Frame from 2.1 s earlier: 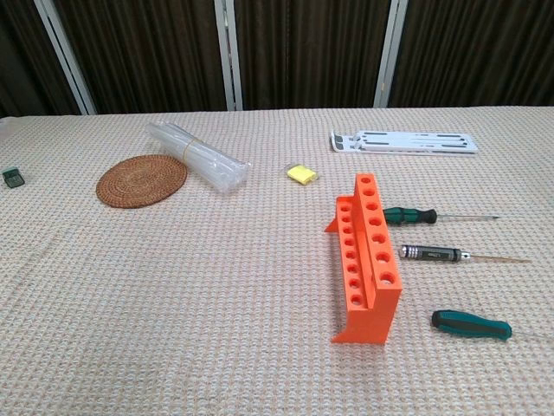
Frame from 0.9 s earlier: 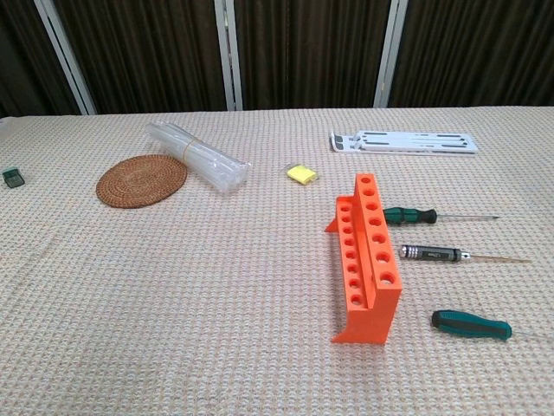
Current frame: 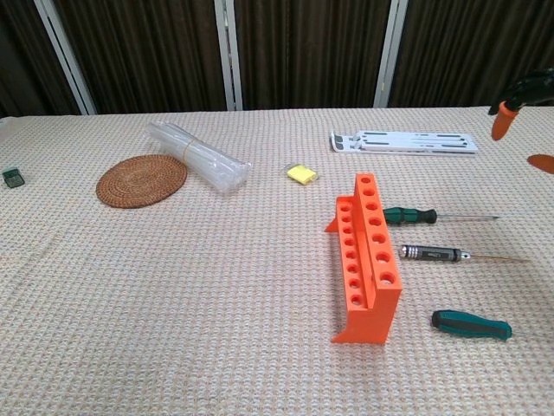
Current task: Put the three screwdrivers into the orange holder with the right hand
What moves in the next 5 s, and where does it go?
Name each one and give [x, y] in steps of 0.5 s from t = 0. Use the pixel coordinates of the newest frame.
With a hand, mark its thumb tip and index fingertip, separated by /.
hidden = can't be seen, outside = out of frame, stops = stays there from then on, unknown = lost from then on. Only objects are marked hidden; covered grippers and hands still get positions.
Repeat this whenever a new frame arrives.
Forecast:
green and black screwdriver: [426, 216] [426, 216] [426, 216] [426, 216] [424, 218] [422, 220] [422, 219] [422, 201] [411, 143] [398, 86] [385, 76]
right robot hand: [529, 159]/[496, 139] [467, 185]/[437, 168] [432, 206]/[407, 184] [416, 219]/[397, 199] [413, 228]/[397, 209] [413, 232]/[398, 214] [411, 229]/[400, 214] [411, 205]/[404, 189] [408, 133]/[411, 109] [402, 65]/[407, 45] [390, 54]/[393, 37]

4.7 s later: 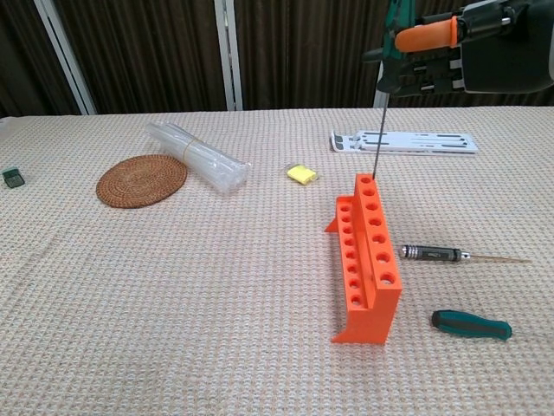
green and black screwdriver: [392, 66] [380, 82] [380, 89] [380, 98] [374, 120] [369, 154] [365, 175] [357, 178] [352, 179] stops
right robot hand: [397, 42]/[402, 24] [384, 62]/[388, 45] [385, 69]/[388, 51] [384, 80]/[388, 59] [377, 107]/[382, 78] [368, 144]/[371, 110] [364, 168]/[363, 133] [378, 156]/[365, 113] [433, 154]/[410, 119] [457, 202]/[433, 176] [442, 242]/[420, 218]

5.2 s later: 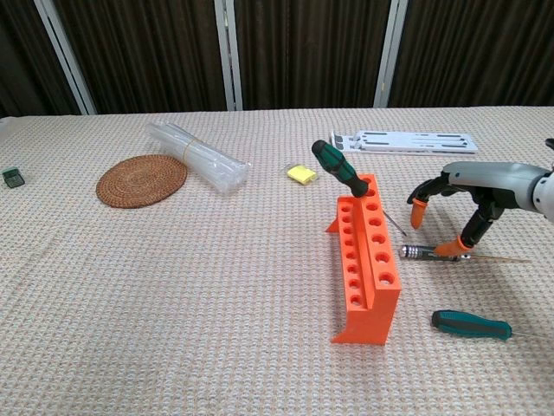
black and silver screwdriver: [450, 255] [450, 255] [450, 256] [449, 255] [450, 255] [452, 252] [467, 235] [487, 196] [507, 145] [523, 82] [474, 74]
right robot hand: [435, 250]/[415, 227] [432, 259]/[416, 240] [426, 259]/[416, 245] [425, 259]/[416, 247] [426, 260]/[414, 248] [429, 260]/[418, 249] [449, 239]/[439, 225] [480, 187]/[472, 165] [509, 130]/[497, 115] [541, 48]/[520, 36] [493, 34]/[470, 22]

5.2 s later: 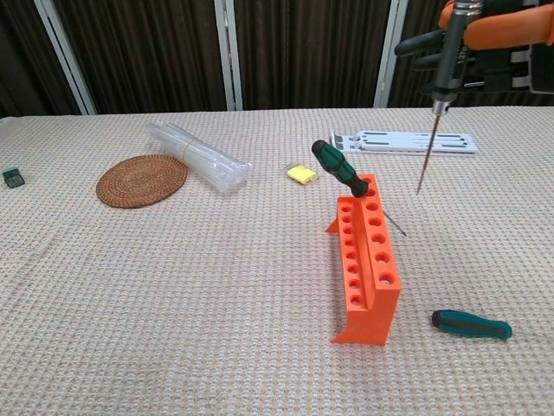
black and silver screwdriver: [448, 76] [378, 95] [359, 116] [372, 119] [381, 122] [374, 128] [375, 149] [375, 161] [363, 201] [351, 195] [351, 195]
right robot hand: [466, 36]/[442, 23] [385, 67]/[370, 55] [362, 91]/[350, 81] [376, 91]/[362, 81] [384, 94]/[370, 83] [377, 102]/[364, 91] [377, 123]/[365, 111] [378, 139]/[365, 125] [374, 163]/[355, 145] [381, 166]/[351, 133] [461, 187]/[422, 160]

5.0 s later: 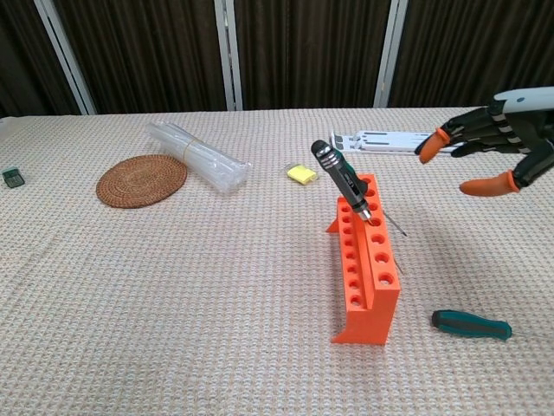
teal thick-handled screwdriver: [483, 327] [483, 327] [483, 327] [483, 327] [483, 327] [483, 327] [483, 316] [484, 262] [489, 188] [505, 121] [504, 91]
right robot hand: [461, 187]/[422, 160] [510, 259]/[463, 224] [495, 315]/[450, 277] [481, 333]/[444, 296] [470, 337]/[437, 300] [463, 338]/[437, 305] [461, 328]/[442, 299] [467, 266]/[453, 237] [482, 178]/[466, 151] [510, 99]/[486, 75] [519, 66]/[487, 39]

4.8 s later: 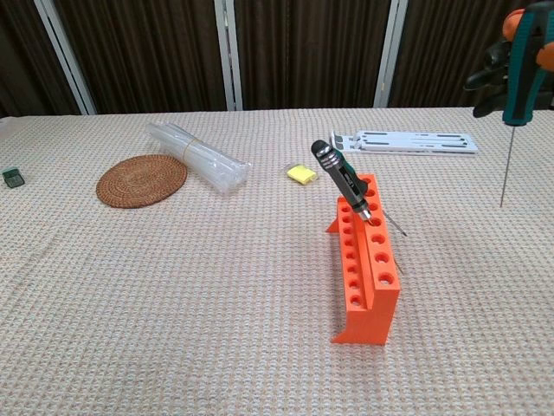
teal thick-handled screwdriver: [523, 83] [475, 103] [400, 133] [372, 144] [364, 160] [368, 165] [370, 173] [368, 192] [367, 235] [354, 241] [354, 241]
right robot hand: [538, 57]/[507, 34] [491, 80]/[457, 46] [404, 117]/[386, 81] [374, 128]/[360, 91] [363, 145]/[356, 103] [368, 151]/[361, 109] [370, 159]/[364, 118] [367, 169]/[362, 131] [374, 174]/[364, 140] [394, 157]/[367, 114] [435, 114]/[412, 87]

